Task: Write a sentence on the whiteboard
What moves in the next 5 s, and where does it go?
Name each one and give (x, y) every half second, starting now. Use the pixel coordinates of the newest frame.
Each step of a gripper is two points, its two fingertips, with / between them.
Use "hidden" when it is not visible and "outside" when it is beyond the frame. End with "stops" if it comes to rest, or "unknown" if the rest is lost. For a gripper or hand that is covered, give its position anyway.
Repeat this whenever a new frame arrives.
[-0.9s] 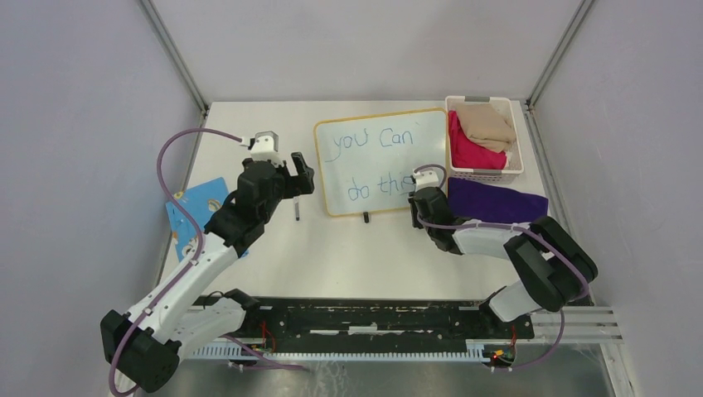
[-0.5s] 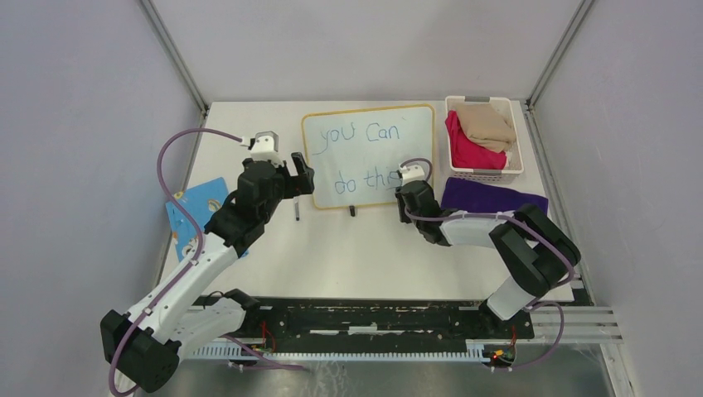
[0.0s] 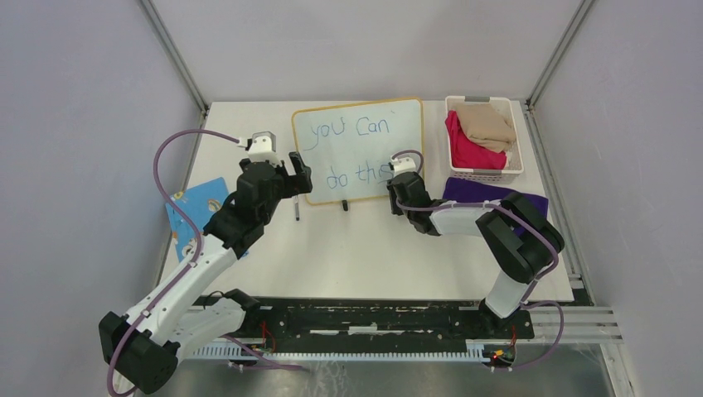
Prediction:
robot's left gripper: (277, 172)/(308, 168) (276, 172)/(306, 167) (277, 172)/(308, 168) (286, 171)/(316, 169) (307, 161)/(335, 166) (281, 151)/(311, 151) (300, 161)/(330, 163) (301, 161)/(332, 165) (254, 74)/(291, 77) (217, 77)/(253, 81) (223, 82)/(259, 85)
robot's right gripper: (392, 199)/(399, 198) (387, 200)/(401, 197) (386, 200)/(402, 195) (398, 193)/(424, 186) (435, 181)/(468, 183) (448, 179)/(483, 182) (427, 182)/(462, 181) (405, 143)/(443, 139) (477, 100)/(520, 101) (464, 117)/(510, 115) (466, 126)/(512, 123)

